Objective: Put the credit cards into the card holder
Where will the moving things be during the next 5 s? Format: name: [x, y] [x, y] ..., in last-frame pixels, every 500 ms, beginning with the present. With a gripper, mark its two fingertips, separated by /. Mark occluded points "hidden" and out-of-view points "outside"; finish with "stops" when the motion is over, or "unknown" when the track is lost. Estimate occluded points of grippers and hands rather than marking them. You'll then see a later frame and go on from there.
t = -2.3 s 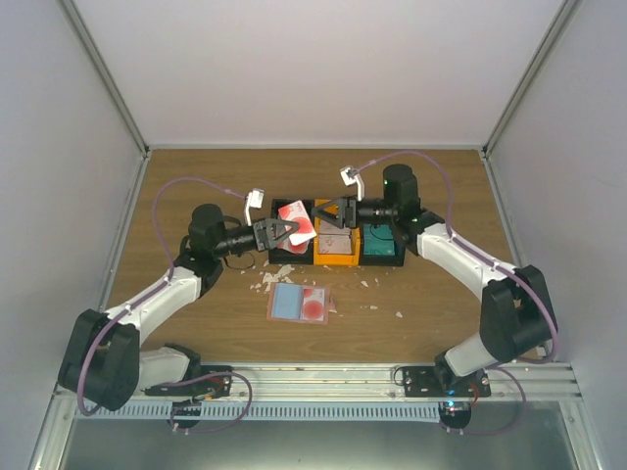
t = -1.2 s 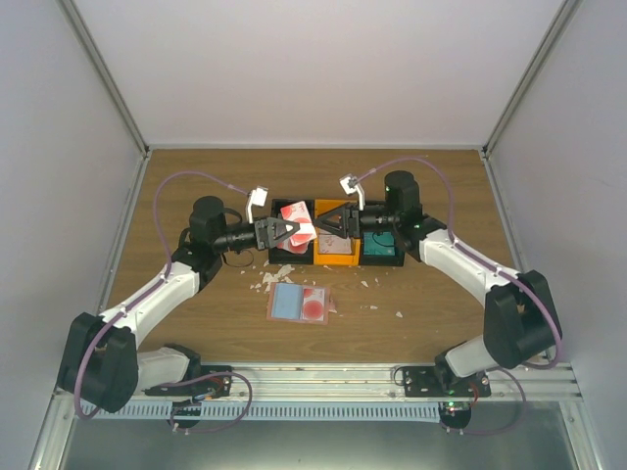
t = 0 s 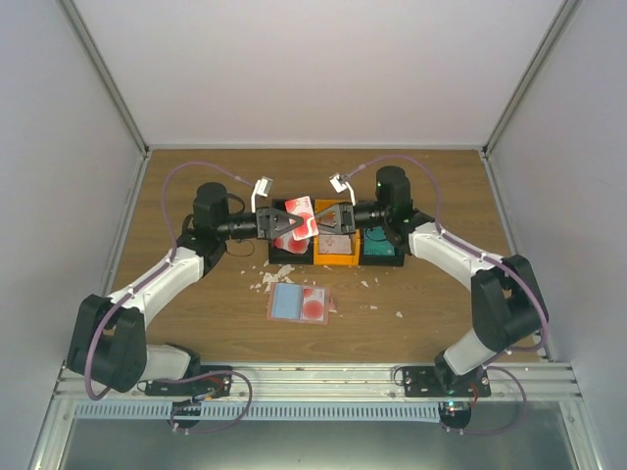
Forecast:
red and white credit card: [302, 217] [304, 215] [285, 225] [266, 235] [256, 277] [260, 298] [271, 303] stops
red and white credit card: [302, 217] [304, 215] [318, 215] [332, 214] [318, 262] [313, 289] [318, 290] [320, 294] [316, 299] [312, 301] [308, 303]
robot's left gripper: [302, 222]/[302, 222] [302, 219]/[303, 219] [292, 223]/[292, 222] [273, 230]/[274, 230] [255, 290]/[256, 289] [259, 298]/[260, 298] [271, 308]/[272, 308] stops
robot's right gripper: [307, 223]/[307, 223] [311, 219]/[311, 220] [332, 205]/[332, 205] [344, 206]/[345, 206] [318, 277]/[319, 277] [314, 292]/[315, 292] [322, 295]/[323, 295] [325, 299]/[326, 299] [319, 303]/[320, 304] [316, 303]/[316, 303] [310, 309]/[312, 309]

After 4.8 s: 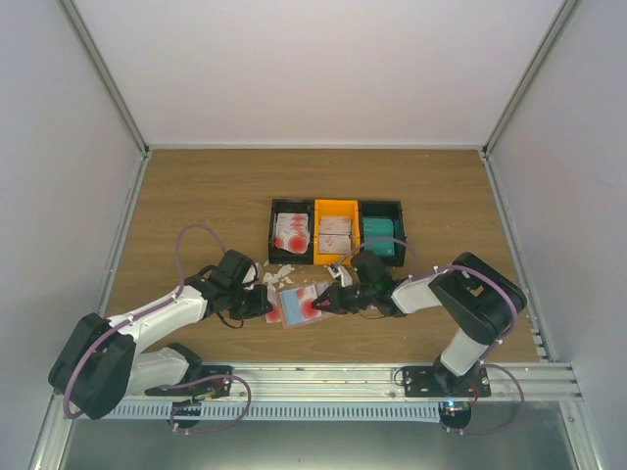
robot's right gripper: [312, 306]/[313, 306] [307, 309]/[311, 310] [309, 304]/[317, 305] [315, 305]/[322, 306] [315, 305]/[317, 305] [312, 303]/[313, 303] [309, 302]/[310, 302] [308, 303]/[319, 303] [308, 301]/[324, 299] [299, 307]/[317, 300] [305, 302]/[327, 294]

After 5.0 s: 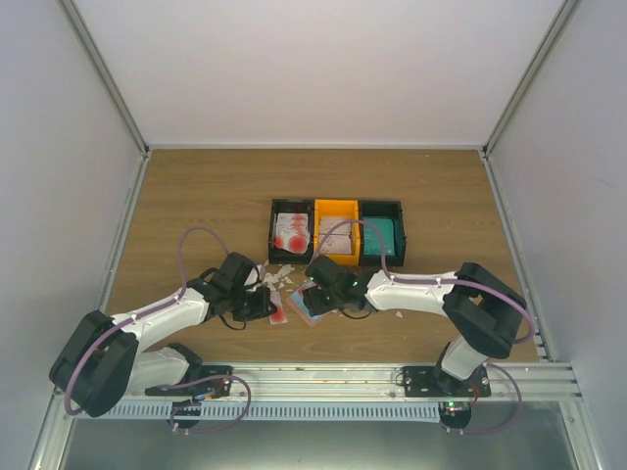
red and white credit card: [312, 299] [310, 299] [308, 303] [305, 302] [300, 302] [295, 302] stops
robot's right gripper: [304, 302]/[327, 294] [298, 305]/[317, 296] [305, 290]/[327, 282] [329, 284]/[351, 278] [327, 294]/[345, 289] [327, 299]/[345, 293] [307, 304]/[319, 298] [305, 305]/[312, 301] stops

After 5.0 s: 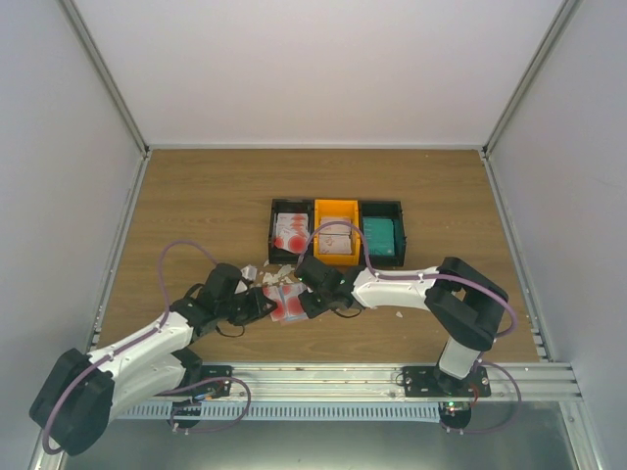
red and white credit card: [274, 304] [274, 304] [274, 304] [275, 304] [277, 303] [280, 302] [285, 299] [295, 292] [304, 285] [292, 294] [294, 296]
red and white credit card: [294, 302] [294, 302] [294, 302] [294, 301] [295, 301] [296, 300] [300, 299] [313, 295] [324, 293] stops
robot's left gripper: [275, 306]/[276, 305] [275, 307]/[275, 307] [274, 307]/[275, 307] [275, 307]/[276, 306] [278, 306]/[279, 305] [282, 304]/[283, 303] [286, 305]/[287, 304] [305, 291]/[305, 291] [304, 287]/[305, 287] [290, 295]/[291, 295] [294, 298]/[295, 298]
robot's right gripper: [307, 303]/[309, 302] [307, 303]/[309, 302] [308, 302]/[309, 302] [307, 302]/[308, 302] [306, 303]/[308, 301] [306, 302]/[311, 299] [314, 288]/[325, 284] [328, 277]/[341, 275] [329, 281]/[350, 276] [338, 309]/[359, 303] [329, 298]/[343, 294]

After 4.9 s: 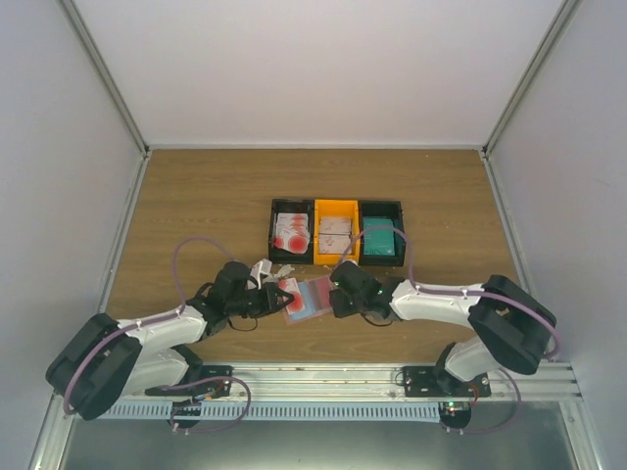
red and white credit card: [292, 296] [298, 298] [303, 301] [304, 302] [305, 300] [306, 299] [306, 299] [307, 298] [309, 298] stops
robot's left gripper: [292, 298]/[293, 298] [301, 301]/[301, 300] [305, 303]/[305, 303] [305, 304]/[305, 304] [306, 301]/[306, 301] [306, 301]/[307, 301] [308, 300]/[308, 300] [303, 300]/[304, 299] [309, 300]/[310, 300] [313, 301]/[313, 300] [317, 299]/[317, 298]

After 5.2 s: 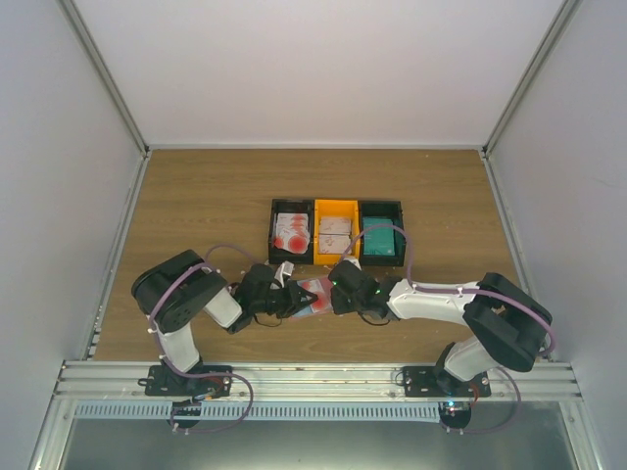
red and white credit card: [315, 296] [312, 296] [313, 296] [314, 298] [317, 298] [317, 298] [316, 300] [315, 302] [314, 303] [311, 305] [307, 307]
red and white credit card: [329, 293] [329, 293] [329, 293] [329, 294] [330, 294] [330, 294] [330, 295] [330, 296] [329, 297] [327, 300] [324, 305]
pink card holder with clear blue sleeves: [315, 298] [315, 298] [315, 298] [315, 300] [315, 300] [315, 300] [315, 302] [316, 304] [315, 305] [310, 307] [308, 308]
robot's left gripper: [316, 299]/[317, 298] [313, 298]/[313, 297] [313, 299]/[314, 299] [316, 302]/[317, 301] [320, 301]/[320, 301] [320, 301]/[320, 300] [321, 302]/[322, 302] [318, 304]/[318, 304] [316, 307]/[319, 305] [307, 309]/[319, 305] [303, 312]/[315, 307]
robot's right gripper: [333, 298]/[343, 296] [333, 298]/[343, 296] [327, 303]/[345, 299] [326, 304]/[345, 301] [328, 304]/[347, 301] [328, 304]/[347, 301] [327, 305]/[346, 301] [324, 308]/[342, 305] stops

